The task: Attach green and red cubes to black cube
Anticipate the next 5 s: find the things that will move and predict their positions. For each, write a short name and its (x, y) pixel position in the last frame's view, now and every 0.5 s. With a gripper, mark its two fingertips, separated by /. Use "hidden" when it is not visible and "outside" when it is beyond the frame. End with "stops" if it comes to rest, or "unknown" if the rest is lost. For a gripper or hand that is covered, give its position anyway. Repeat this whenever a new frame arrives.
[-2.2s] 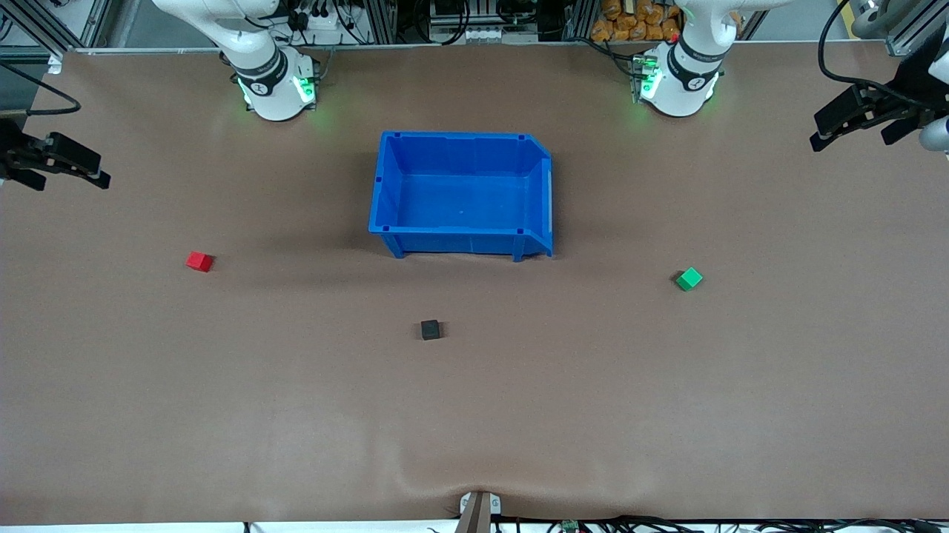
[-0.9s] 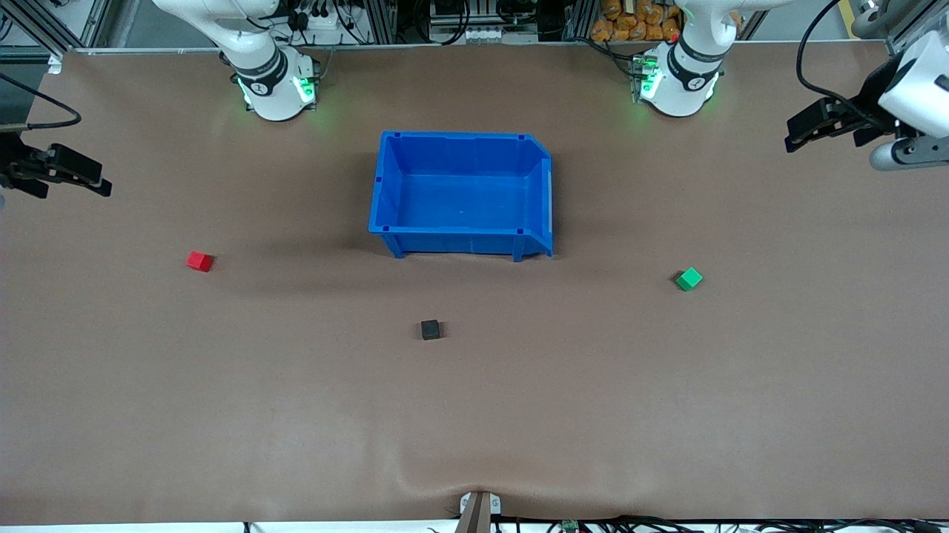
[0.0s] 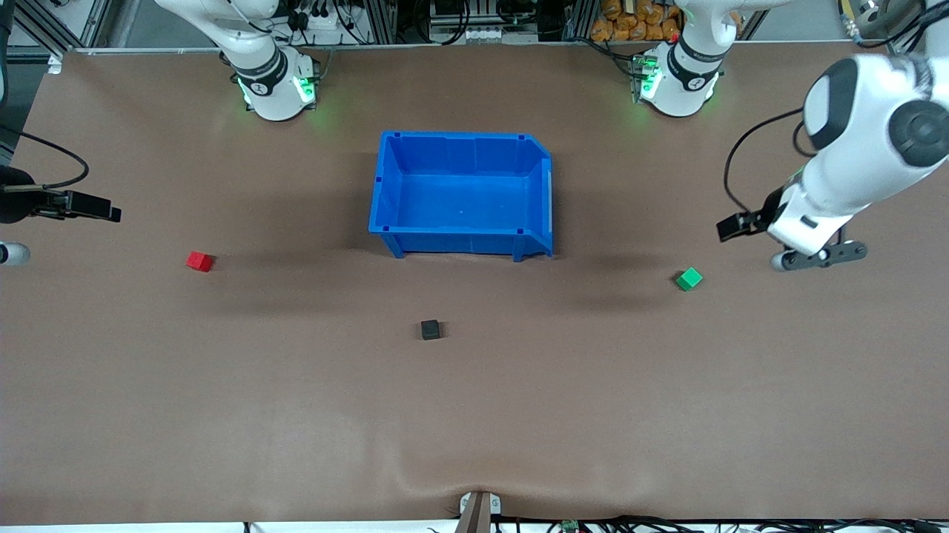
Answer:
green cube: (688, 278) (688, 278) (688, 278) (688, 278) (688, 278) (688, 278) (686, 279) (676, 283) (666, 294) (643, 307) (604, 319)
red cube: (199, 262) (199, 262) (199, 262) (199, 262) (199, 262) (199, 262) (199, 262) (199, 262) (198, 262) (205, 270) (226, 290)
robot's left gripper: (727, 240)/(775, 232) (689, 273)/(726, 261) (677, 280)/(709, 266) (682, 286)/(709, 268) (691, 287)/(712, 269) (690, 289)/(708, 274) (691, 287)/(702, 278) (676, 294)/(685, 282) (674, 305)/(681, 292) (652, 319)/(658, 304) (615, 335)/(619, 319)
robot's right gripper: (68, 214)/(119, 216) (75, 226)/(123, 230) (79, 238)/(127, 242) (93, 253)/(138, 258) (127, 260)/(165, 266) (157, 268)/(193, 274) (171, 263)/(206, 269) (179, 255)/(213, 260) (183, 251)/(210, 254) (192, 254)/(207, 254) (182, 282)/(197, 273)

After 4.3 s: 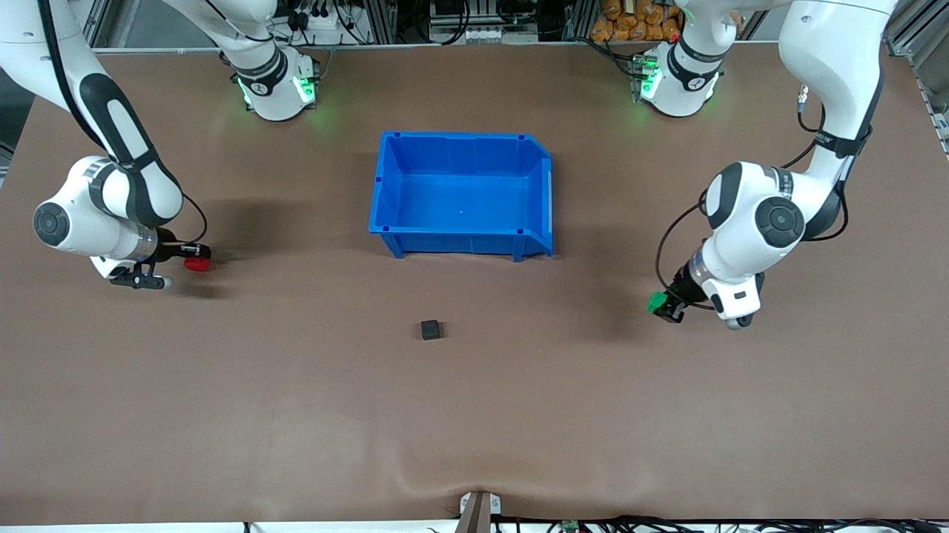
green cube: (658, 302) (619, 314) (580, 327) (536, 329) (491, 330) (466, 328) (452, 327) stops
red cube: (197, 262) (218, 282) (239, 302) hidden hidden hidden hidden hidden hidden hidden hidden
robot's left gripper: (663, 313)/(669, 298) (632, 332)/(637, 316) (589, 337)/(591, 320) (542, 338)/(541, 321) (498, 335)/(494, 319) (473, 330)/(468, 315) (462, 333)/(458, 318) (456, 329)/(452, 315) (459, 329)/(454, 311) (468, 332)/(459, 296) (494, 336)/(491, 294)
robot's right gripper: (193, 252)/(207, 253) (181, 267)/(195, 262) (221, 301)/(233, 288) (268, 328)/(275, 312) (311, 344)/(313, 327) (352, 344)/(354, 327) (388, 342)/(390, 326) (399, 337)/(401, 320) (399, 345)/(404, 315) stops

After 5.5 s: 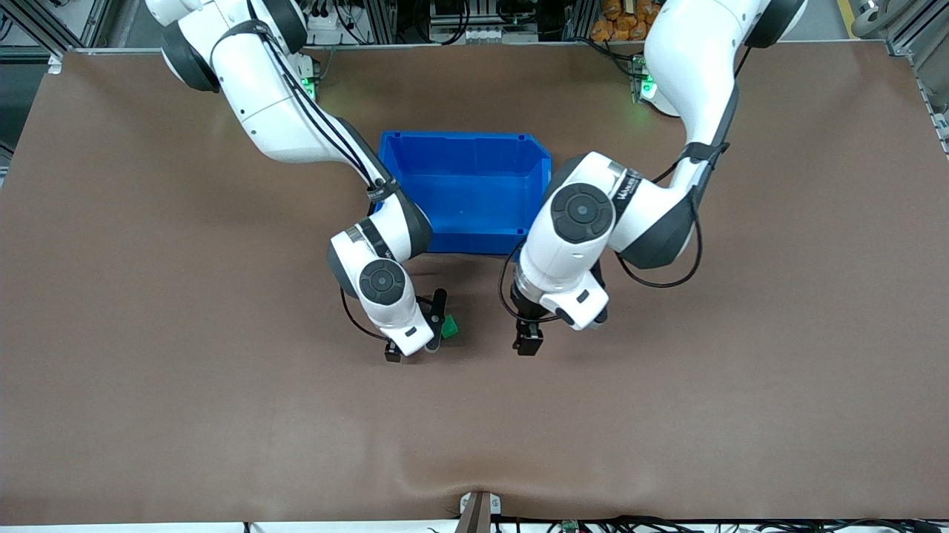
robot's left gripper: (522, 342)/(519, 296) (553, 351)/(552, 303) (577, 351)/(578, 303) (583, 351)/(586, 302) (586, 352)/(588, 303) (606, 343)/(617, 293) (664, 288)/(700, 247) (709, 235)/(766, 210) (753, 190)/(818, 174) (779, 167)/(845, 155) (791, 138)/(857, 133)
robot's right gripper: (398, 351)/(405, 313) (397, 351)/(404, 313) (403, 358)/(410, 320) (402, 364)/(411, 326) (392, 371)/(402, 333) (313, 371)/(335, 331) (181, 363)/(225, 324) (62, 296)/(124, 273) (14, 199)/(76, 193) (38, 167)/(96, 169) (39, 167)/(97, 169)

